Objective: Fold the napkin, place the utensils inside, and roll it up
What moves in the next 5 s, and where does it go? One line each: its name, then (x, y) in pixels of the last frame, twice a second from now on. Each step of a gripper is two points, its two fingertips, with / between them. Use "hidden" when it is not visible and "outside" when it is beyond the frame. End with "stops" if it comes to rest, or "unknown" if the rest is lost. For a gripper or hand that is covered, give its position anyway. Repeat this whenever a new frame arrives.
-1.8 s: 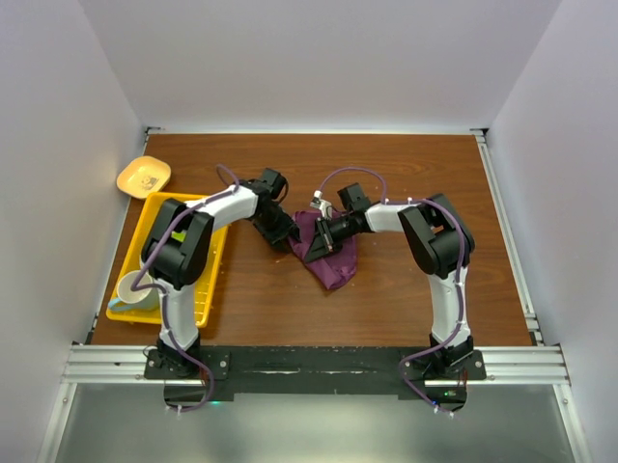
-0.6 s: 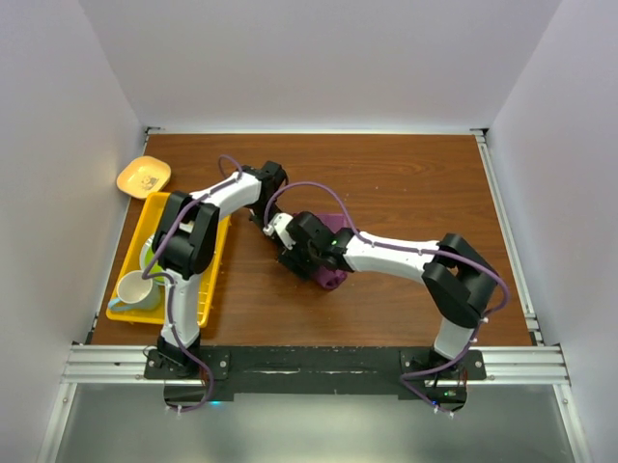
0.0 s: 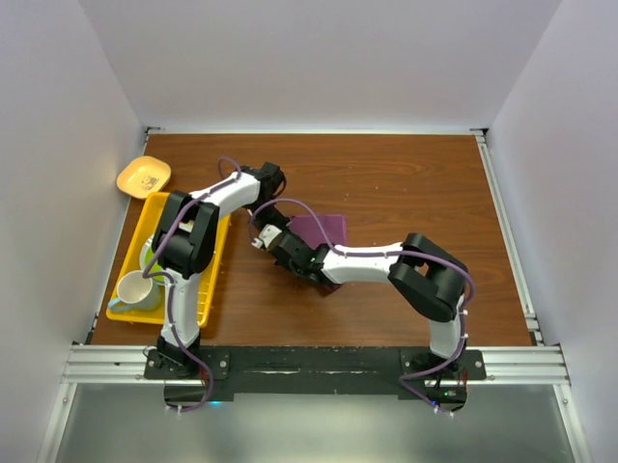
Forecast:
robot's left gripper: (287, 251)/(290, 249) (270, 240)/(288, 229) (269, 217)/(279, 211) (300, 222)/(300, 222) (300, 225)/(300, 225) (299, 227)/(299, 227) (299, 226)/(299, 226) (300, 228)/(300, 228) (301, 230)/(301, 230) (293, 227)/(296, 226) (269, 197)/(281, 190)
robot's right gripper: (303, 259)/(304, 257) (303, 257)/(304, 257) (303, 254)/(304, 254) (305, 255)/(306, 255) (307, 255)/(310, 255) (321, 255)/(331, 255) (339, 268)/(351, 264) (310, 261)/(326, 238) (309, 259)/(320, 239) (310, 252)/(311, 251) (305, 249)/(307, 249)

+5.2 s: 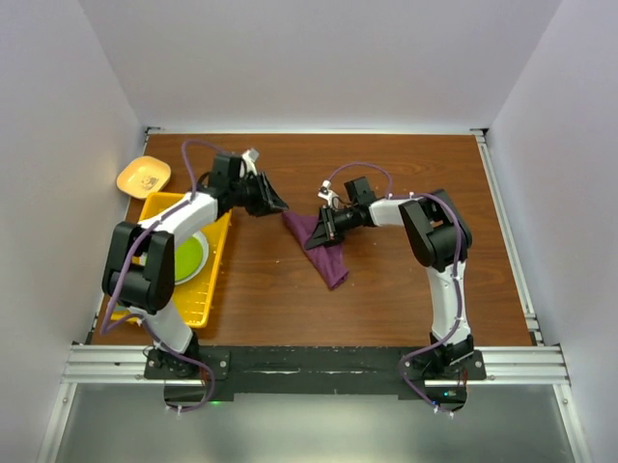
robot's left gripper: (282, 209)/(287, 207) (309, 214)/(309, 214) (308, 227)/(308, 227) (309, 227)/(309, 227) (309, 226)/(309, 226) (309, 227)/(309, 227) (308, 229)/(308, 229) (288, 216)/(294, 212) (283, 200)/(286, 198) (307, 221)/(308, 220) (307, 222)/(307, 222)
robot's right gripper: (307, 249)/(307, 249) (309, 250)/(309, 251) (309, 247)/(314, 249) (328, 249)/(340, 246) (350, 265)/(359, 262) (313, 261)/(329, 240) (309, 263)/(319, 248) (308, 251)/(308, 251) (305, 252)/(306, 252) (309, 254)/(310, 254) (317, 250)/(328, 249)

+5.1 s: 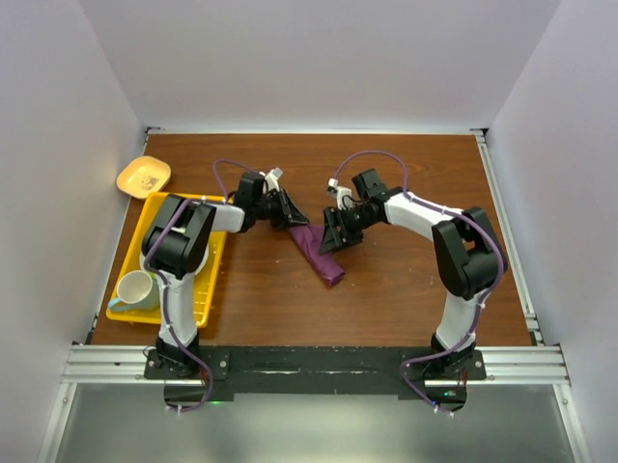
robot's left gripper: (307, 221)/(308, 221) (307, 222)/(307, 221) (304, 217)/(306, 215) (276, 199)/(280, 196) (273, 211)/(277, 208) (286, 204)/(290, 201) (318, 216)/(320, 214) (316, 221)/(318, 219) (315, 217)/(317, 215) (278, 194)/(283, 188) (274, 202)/(280, 196)
robot's right gripper: (320, 253)/(331, 252) (332, 269)/(344, 264) (304, 252)/(325, 231) (301, 262)/(315, 242) (308, 252)/(314, 245) (316, 242)/(318, 241) (321, 247)/(323, 248) (323, 245)/(332, 247) (317, 259)/(335, 247) (312, 251)/(329, 230) (309, 254)/(323, 236)

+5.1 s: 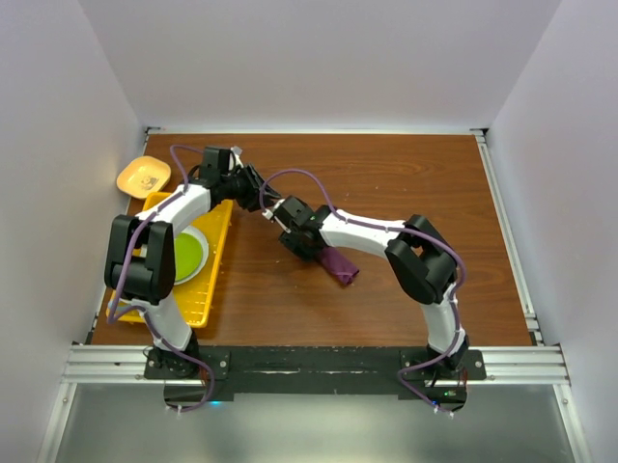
purple cloth napkin: (323, 251) (317, 246) (319, 248) (319, 251) (312, 256) (307, 259) (307, 259) (306, 254) (307, 245) (317, 249) (322, 254)
robot's left gripper: (274, 203)/(280, 197) (273, 208)/(281, 200) (280, 229)/(296, 219) (290, 238)/(303, 228) (299, 230)/(301, 229) (297, 233)/(299, 231) (295, 234)/(297, 232) (285, 242)/(297, 231) (262, 215)/(282, 205) (291, 230)/(302, 224) (298, 230)/(305, 225)
robot's right gripper: (309, 253)/(321, 237) (311, 244)/(313, 243) (309, 243)/(311, 243) (308, 245)/(309, 245) (303, 247)/(314, 245) (292, 257)/(312, 239) (297, 257)/(311, 246) (301, 254)/(305, 251) (302, 247)/(304, 247) (307, 248)/(313, 250) (314, 242)/(327, 240)

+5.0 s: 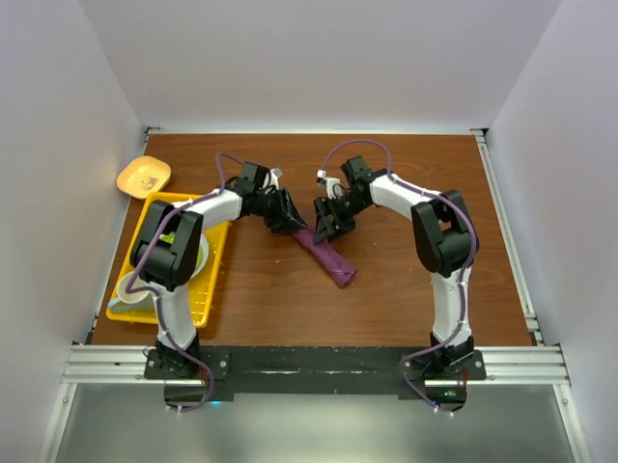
purple cloth napkin: (323, 254) (319, 251) (319, 253) (318, 250) (316, 245) (317, 252) (312, 258) (306, 264) (303, 267) (303, 259) (305, 251)
robot's left gripper: (298, 230)/(305, 225) (287, 218)/(297, 210) (259, 213)/(269, 203) (259, 222)/(272, 209) (282, 239)/(297, 226) (289, 233)/(297, 227) (294, 232)/(294, 232) (291, 238)/(291, 238) (289, 238)/(289, 238) (278, 242)/(288, 230) (261, 209)/(280, 196)
robot's right gripper: (314, 242)/(327, 240) (306, 247)/(324, 232) (307, 256)/(321, 240) (315, 247)/(317, 245) (309, 245)/(311, 245) (307, 249)/(308, 249) (308, 249)/(319, 245) (282, 265)/(305, 249) (291, 267)/(312, 250) (298, 259)/(301, 257) (301, 251)/(303, 250)

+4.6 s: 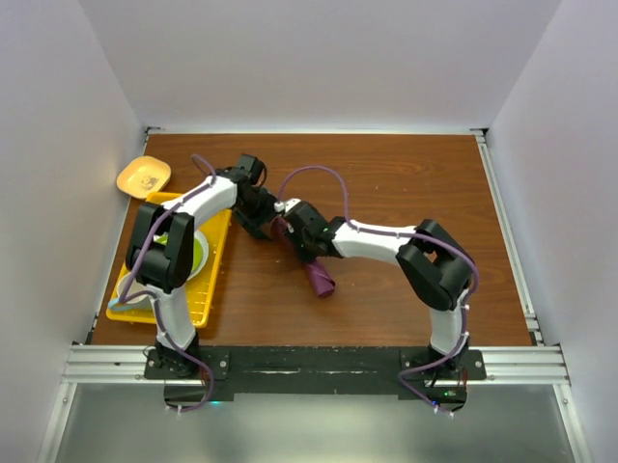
purple cloth napkin: (303, 257) (305, 249) (310, 252) (313, 253) stops
robot's left gripper: (271, 238)/(287, 222) (270, 207)/(286, 197) (301, 219)/(301, 219) (299, 229)/(299, 229) (297, 238)/(297, 238) (297, 235)/(297, 235) (296, 231)/(297, 231) stops
robot's right gripper: (300, 256)/(303, 254) (299, 251)/(301, 251) (304, 252)/(306, 252) (304, 251)/(308, 252) (304, 250)/(311, 252) (313, 252)/(325, 251) (325, 249)/(336, 246) (328, 264)/(329, 264) (331, 270)/(332, 270) (335, 274)/(336, 274) (339, 288)/(340, 288)

